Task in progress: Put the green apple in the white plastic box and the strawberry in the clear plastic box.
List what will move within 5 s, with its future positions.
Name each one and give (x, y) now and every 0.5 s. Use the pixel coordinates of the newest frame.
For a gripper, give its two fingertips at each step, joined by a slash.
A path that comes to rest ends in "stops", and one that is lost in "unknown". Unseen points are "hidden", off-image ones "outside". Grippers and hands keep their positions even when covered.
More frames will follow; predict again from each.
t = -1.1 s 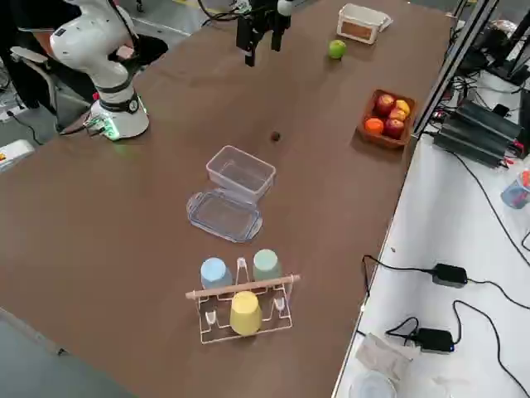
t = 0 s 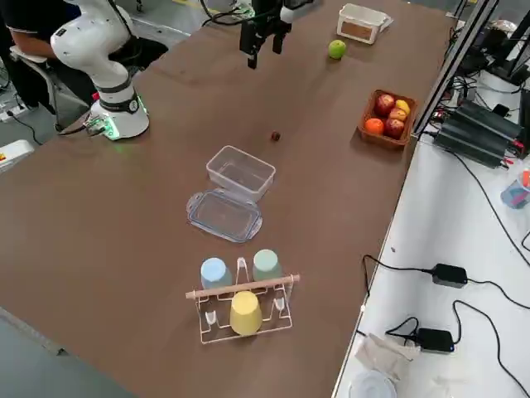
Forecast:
green apple: (336, 49) (336, 49) (336, 49) (336, 49) (338, 47) (347, 36) (358, 17) (367, 2) (363, 8) (360, 14) (357, 19)
robot's left gripper: outside (348, 17)/(351, 11) (341, 37)/(343, 30) (337, 48)/(342, 40) (335, 56)/(340, 48) (344, 47)/(348, 39) (360, 14)/(362, 5) (368, 7)/outside (365, 16)/(365, 8) (367, 14)/(368, 4) outside
robot's right gripper: (254, 68)/(277, 54) (273, 91)/(293, 79) (274, 120)/(290, 108) (267, 135)/(281, 123) (261, 137)/(275, 125) (261, 138)/(274, 126) (263, 139)/(277, 127) (266, 140)/(278, 129) (267, 143)/(277, 134) (272, 142)/(277, 138) (272, 143)/(277, 139)

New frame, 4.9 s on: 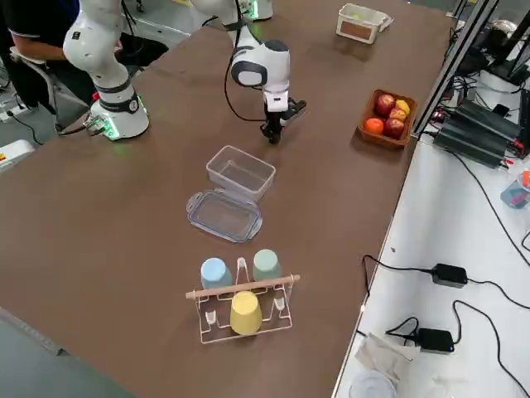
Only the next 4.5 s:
small dark red strawberry: (275, 137) (261, 139) (251, 148) (245, 161) (242, 170) (242, 173) (241, 177) stops
robot's right gripper: (273, 143)/(278, 139) (263, 136)/(268, 132) (244, 157)/(248, 151) (242, 168)/(246, 162) (241, 177)/(245, 171) (240, 180)/(246, 169) (237, 177)/(245, 163) (250, 140)/(265, 124) (261, 99)/(279, 85) (259, 64)/(279, 50)

